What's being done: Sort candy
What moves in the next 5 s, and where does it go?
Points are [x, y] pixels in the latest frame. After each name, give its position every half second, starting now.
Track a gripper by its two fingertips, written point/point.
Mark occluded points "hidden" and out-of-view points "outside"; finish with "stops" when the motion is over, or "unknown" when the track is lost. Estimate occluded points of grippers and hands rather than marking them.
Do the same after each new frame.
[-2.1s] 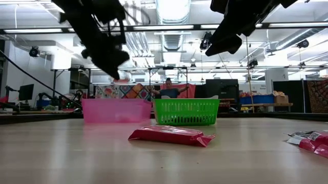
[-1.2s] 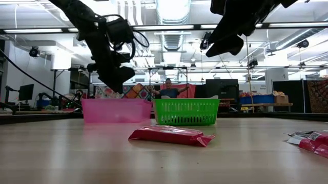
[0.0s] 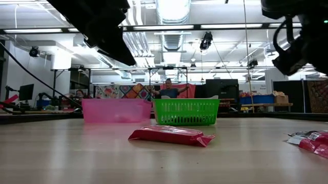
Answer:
dark wrapped snack bar: hidden hidden hidden [252, 63] [194, 61] [187, 118] stops
robot's left gripper: [130, 63]/[133, 63] [130, 63]/[133, 63] [132, 62]/[135, 62] [135, 60]/[138, 58] [136, 58]/[140, 56] [133, 62]/[136, 58] [69, 72]/[75, 59] [13, 54]/[22, 38] outside outside outside
robot's right gripper: outside outside outside [254, 68]/[254, 68] [189, 53]/[189, 53] [185, 73]/[190, 73] [184, 72]/[190, 72] [183, 70]/[189, 71] [182, 69]/[187, 71] [182, 68]/[186, 70] [180, 66]/[185, 69]

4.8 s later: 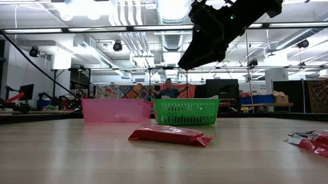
orange candy in clear wrapper: hidden hidden hidden hidden hidden hidden [121, 25] [138, 5] [146, 13] stops
robot's left gripper: outside outside outside outside outside [20, 30]/[20, 30] [114, 26]/[114, 26] [134, 1]/[134, 1] [146, 15]/[146, 15] [145, 18]/[145, 18] [145, 18]/[145, 18]
robot's right gripper: [181, 66]/[185, 69] [180, 66]/[185, 69] [180, 66]/[185, 69] [181, 65]/[185, 68] [183, 62]/[187, 66] [189, 52]/[191, 58] [182, 3]/[178, 17] [179, 1]/[174, 14] [176, 4]/[171, 16] stops

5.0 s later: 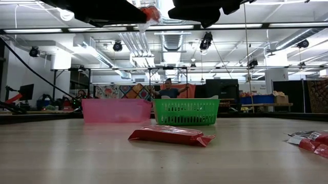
robot's left gripper: [145, 18]/[145, 18] [147, 22]/[147, 22] [134, 55]/[134, 55] [124, 88]/[125, 88] [122, 89]/[126, 89] [121, 89]/[127, 89] [128, 78]/[132, 77] [119, 22]/[116, 20] [118, 22]/[115, 19] [121, 31]/[118, 28] [123, 30]/[120, 28]
robot's right gripper: [175, 5]/[171, 16] [177, 8]/[172, 19] [193, 24]/[189, 31] [195, 18]/[192, 26] [195, 17]/[192, 27] [195, 17]/[192, 27] [214, 38]/[212, 46] [291, 84]/[296, 85] outside outside outside

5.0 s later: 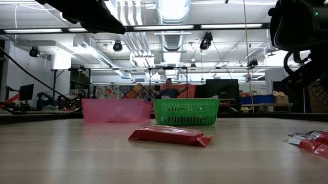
green candy in clear wrapper: hidden [323, 103] [232, 50] [162, 33] [147, 57] hidden hidden hidden hidden hidden hidden
robot's left gripper: [123, 30]/[120, 28] [124, 23]/[122, 20] [127, 19]/[127, 18] [118, 14]/[117, 12] [100, 19]/[98, 16] [96, 22]/[94, 20] [99, 26]/[97, 24] [111, 38]/[110, 36] [154, 63]/[149, 62] [176, 114]/[169, 116] [175, 116]/[166, 119]
robot's right gripper: outside outside [218, 43]/[218, 44] [160, 37]/[160, 38] [136, 66]/[137, 66] [129, 77]/[134, 79] [132, 62]/[138, 65] [157, 12]/[158, 21] outside/[187, 0] outside outside

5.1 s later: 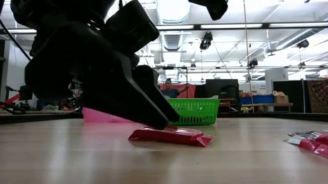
red wrapped snack bar: [171, 136] [172, 124] [174, 112] [169, 68] [172, 63] [178, 91] [183, 116] stops
robot's left gripper: [174, 118]/[163, 123] [171, 136]/[160, 143] [169, 133]/[164, 136] [170, 71]/[168, 71] [170, 64]/[174, 63] [177, 77]/[181, 76] [177, 77]/[183, 77] [186, 57]/[191, 54] [172, 24]/[175, 16] [168, 0]/outside outside
robot's right gripper: outside outside/[191, 2] outside/[193, 6] outside/[208, 14] [229, 17]/[222, 31] [229, 23]/[223, 36] [230, 25]/[224, 38] [253, 48]/[244, 60] outside/[308, 84] outside outside

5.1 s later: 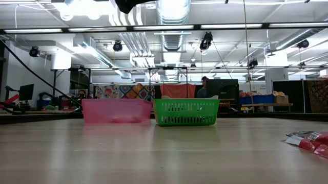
brown wrapped snack bar: hidden hidden [291, 95] [239, 60] [204, 72] [196, 112] stops
black and silver candy packet: [306, 139] [302, 138] [284, 136] [262, 135] stops
red wrapped snack bar: [316, 144] [316, 144] [316, 144] [316, 144] [316, 144] [316, 144] [316, 144] [316, 144] [311, 143] [306, 142] [293, 124]
robot's left gripper: outside outside outside outside [143, 5]/outside [127, 31]/[128, 22] [122, 38]/[122, 31] [124, 46]/[125, 40] [125, 36]/[125, 27] [125, 35]/[125, 26] [127, 27]/[133, 23]
robot's right gripper: outside outside outside [230, 56]/[230, 56] [194, 73]/[194, 74] [194, 80]/[195, 85] [275, 73]/[261, 82] [326, 75]/[296, 82] outside outside [319, 126]/[318, 126]

